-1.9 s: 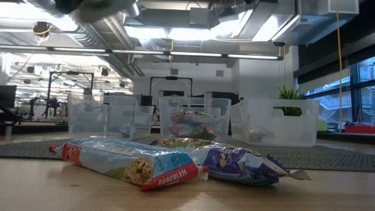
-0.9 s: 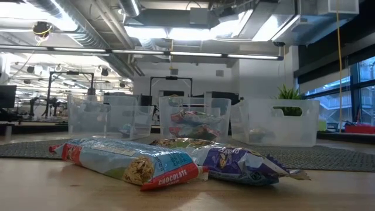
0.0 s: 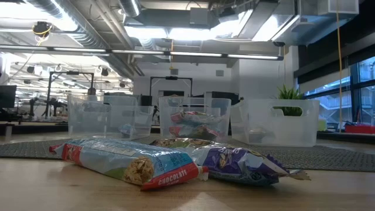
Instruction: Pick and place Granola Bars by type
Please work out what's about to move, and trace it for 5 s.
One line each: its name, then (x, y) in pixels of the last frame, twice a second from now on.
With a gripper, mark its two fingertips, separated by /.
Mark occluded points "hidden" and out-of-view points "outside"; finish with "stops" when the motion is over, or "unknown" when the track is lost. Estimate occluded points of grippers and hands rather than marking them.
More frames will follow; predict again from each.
silver-green granola bar: hidden hidden (257, 65) (263, 92) (271, 119) (276, 132) stops
robot's left gripper: outside outside outside outside (158, 23)/(152, 5) (87, 5)/outside (1, 94)/outside outside outside (127, 10)/(118, 1) outside
robot's right gripper: outside outside (256, 82)/(263, 83) (268, 117)/(274, 117) (260, 117)/(269, 117) (258, 101)/(268, 103) (262, 93)/(271, 96) (265, 92)/(273, 95) (252, 52)/(258, 59) outside outside

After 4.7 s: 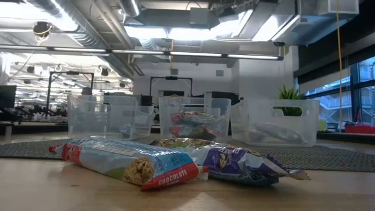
silver-green granola bar: hidden hidden hidden hidden hidden hidden (265, 33) (272, 68) (278, 103) (273, 128) (274, 129)
robot's left gripper: outside outside outside outside outside outside outside outside (165, 30)/(145, 6) (134, 114)/(98, 115) (110, 160)/(69, 170)
robot's right gripper: outside outside outside outside outside outside (264, 58)/(270, 62) (279, 106)/(285, 109) (279, 113)/(286, 115) (278, 111)/(287, 116) (274, 110)/(283, 114)

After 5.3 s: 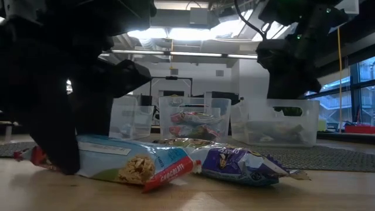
red and blue chocolate granola bar: (112, 161) (130, 88) (183, 45) (193, 101) (196, 110) (194, 115) (192, 119) stops
purple and blue granola bar: (224, 162) (224, 162) (224, 162) (224, 162) (224, 162) (224, 162) (224, 162) (224, 162) (224, 162) (224, 162) (207, 135)
robot's left gripper: (99, 163)/(77, 169) (126, 79)/(119, 76) (190, 50)/(193, 48) (192, 99)/(196, 97) (192, 107)/(196, 106) (198, 89)/(205, 87) (209, 21)/(199, 3) outside (244, 27)/outside (237, 112)/(215, 110) (229, 163)/(203, 180)
robot's right gripper: (268, 106)/(276, 111) (237, 50)/(241, 58) (240, 8)/(243, 21) (263, 15)/(267, 28) (265, 13)/(268, 26) (268, 14)/(271, 27) (271, 14)/(274, 28) (271, 14)/(273, 28) (267, 16)/(270, 29) stops

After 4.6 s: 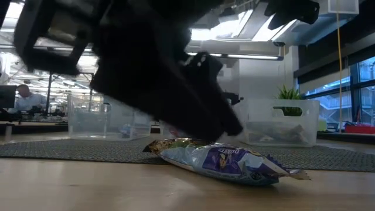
purple and blue granola bar: (224, 162) (202, 128) (181, 95) (159, 61) (139, 83) (118, 104) (109, 130) stops
robot's left gripper: (236, 129)/(212, 133) (228, 164)/(203, 180) (219, 164)/(205, 171) (174, 70)/(169, 63) (135, 77)/(141, 77) (114, 107)/(121, 107) (121, 107)/(128, 107) (132, 76)/(137, 72) (140, 24)/(136, 10) (106, 13)/outside (97, 28)/(91, 16)
robot's right gripper: (268, 16)/(270, 29) (268, 16)/(270, 29) (267, 16)/(270, 29) (264, 17)/(267, 29) (259, 18)/(263, 29) (257, 19)/(262, 29) (257, 19)/(262, 29) (281, 29)/(283, 40) outside/(240, 18) outside/(275, 13) outside/(297, 8)

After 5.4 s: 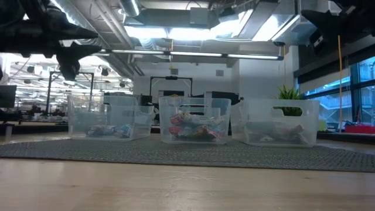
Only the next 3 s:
robot's right gripper: outside/(303, 11) (326, 3)/(310, 20) (325, 17)/(311, 31) (318, 35)/(306, 43) stops

